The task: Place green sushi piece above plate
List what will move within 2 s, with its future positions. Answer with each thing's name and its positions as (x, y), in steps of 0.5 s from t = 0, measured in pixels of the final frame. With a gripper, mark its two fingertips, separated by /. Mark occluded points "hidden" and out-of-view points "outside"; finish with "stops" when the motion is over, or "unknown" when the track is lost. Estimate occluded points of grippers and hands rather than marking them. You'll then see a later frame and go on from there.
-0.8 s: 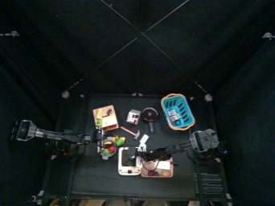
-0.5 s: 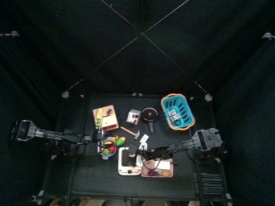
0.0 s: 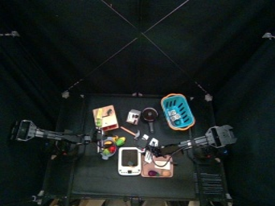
right gripper: (140, 157)/(144, 145) (143, 153)/(149, 143) (144, 149)/(152, 141) stops

